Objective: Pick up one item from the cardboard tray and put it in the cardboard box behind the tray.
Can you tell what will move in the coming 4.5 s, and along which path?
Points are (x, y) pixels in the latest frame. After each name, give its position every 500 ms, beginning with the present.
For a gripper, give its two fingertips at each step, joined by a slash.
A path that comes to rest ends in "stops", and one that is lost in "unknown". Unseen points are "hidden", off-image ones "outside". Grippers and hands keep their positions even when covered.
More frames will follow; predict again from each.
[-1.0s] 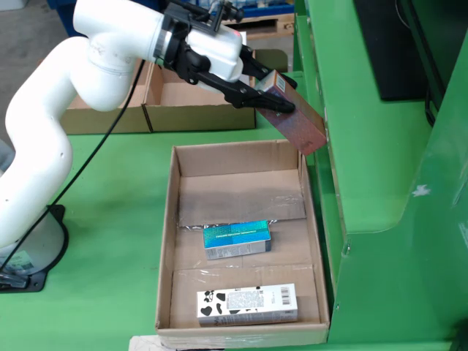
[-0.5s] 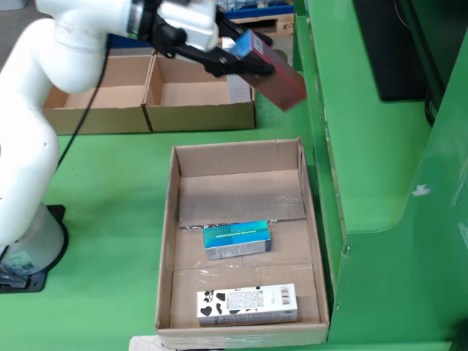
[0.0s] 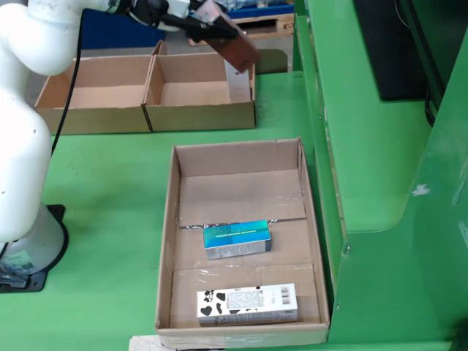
reddish iridescent carton: (226, 36) (203, 49) (207, 27) (212, 6) (194, 3) (171, 2) (154, 3) (146, 2) (144, 2) (141, 1)
robot's right gripper: (218, 12)/(230, 32) (195, 28)/(209, 42) (187, 22)/(203, 32) (193, 2)/(209, 8) outside outside outside outside outside outside

